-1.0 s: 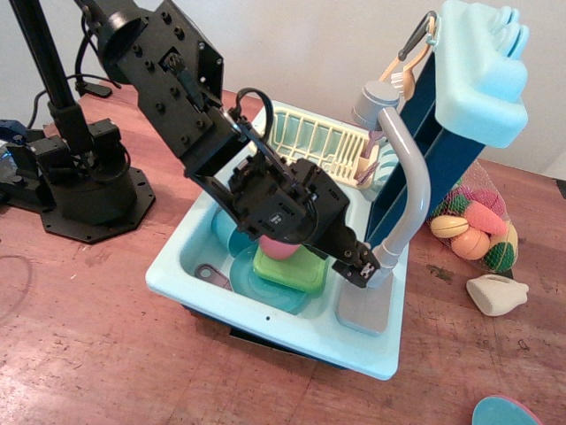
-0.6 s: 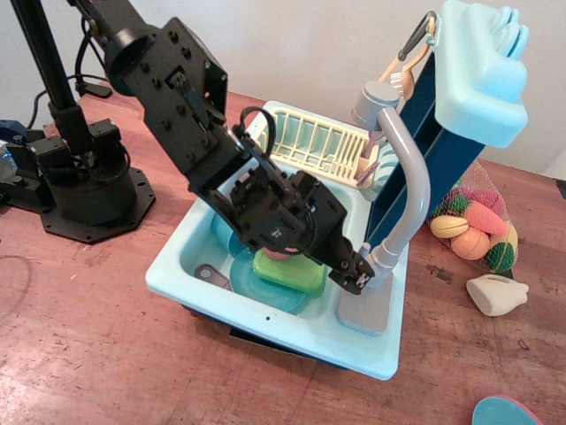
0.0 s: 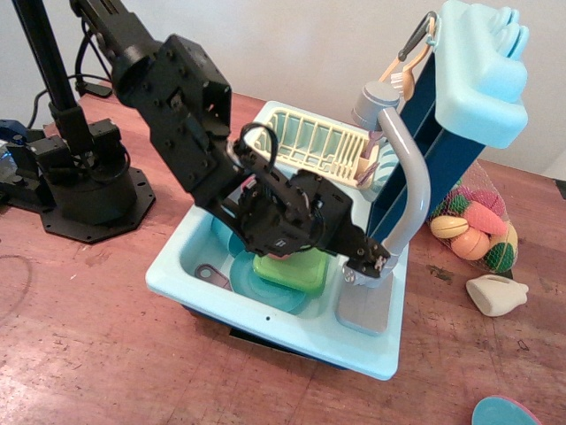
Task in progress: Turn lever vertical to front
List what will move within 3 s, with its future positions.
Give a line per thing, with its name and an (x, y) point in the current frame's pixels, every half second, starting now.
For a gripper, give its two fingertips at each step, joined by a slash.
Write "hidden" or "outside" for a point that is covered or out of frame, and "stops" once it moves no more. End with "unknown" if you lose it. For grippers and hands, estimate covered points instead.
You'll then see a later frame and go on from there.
black robot gripper: (378, 274)/(386, 257) (354, 260)/(363, 242) (334, 260)/(343, 242) (338, 270)/(346, 256) (316, 269)/(325, 252) (316, 268)/(325, 251) (312, 276)/(322, 259)

